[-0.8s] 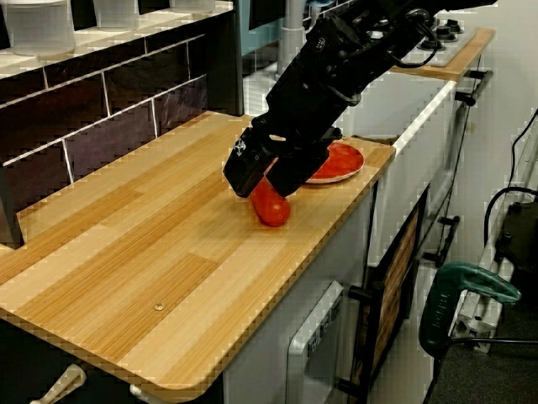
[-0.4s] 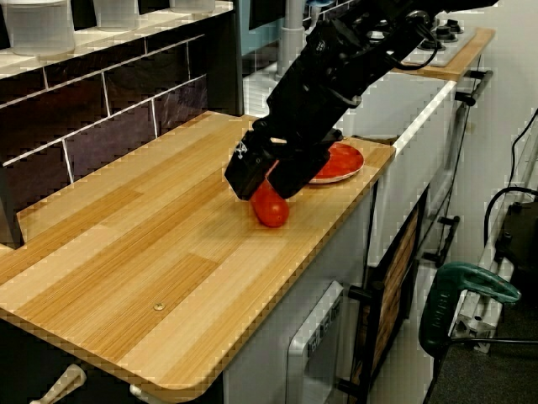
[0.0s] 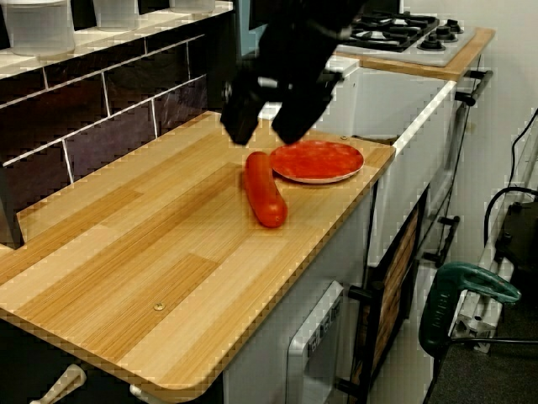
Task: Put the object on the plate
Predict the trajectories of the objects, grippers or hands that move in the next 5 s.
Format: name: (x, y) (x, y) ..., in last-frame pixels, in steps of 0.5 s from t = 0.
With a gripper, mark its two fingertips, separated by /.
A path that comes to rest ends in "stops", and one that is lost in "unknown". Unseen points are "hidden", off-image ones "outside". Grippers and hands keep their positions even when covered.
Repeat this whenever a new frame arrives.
red toy sausage: (264, 190) (264, 190) (264, 190) (264, 190) (264, 190) (263, 190) (261, 190) (260, 190) (266, 172) (283, 127) (300, 82)
black robot gripper: (240, 141)/(288, 141) (234, 134)/(287, 136) (229, 126)/(287, 132) (240, 144)/(296, 152) (250, 163)/(306, 172) (252, 179)/(307, 188) (245, 186)/(295, 192) (239, 190)/(282, 193) (243, 175)/(281, 177) (260, 129)/(300, 134) (278, 84)/(319, 90)

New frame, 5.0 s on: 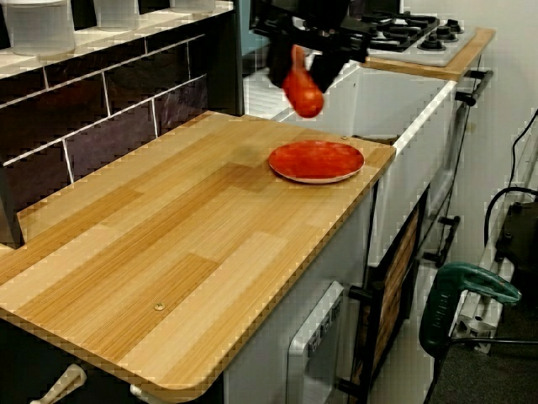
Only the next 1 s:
red toy sausage: (300, 82) (312, 112) (324, 142)
black robot gripper: (278, 84)/(319, 90) (290, 114)/(329, 120) (302, 143)/(340, 149)

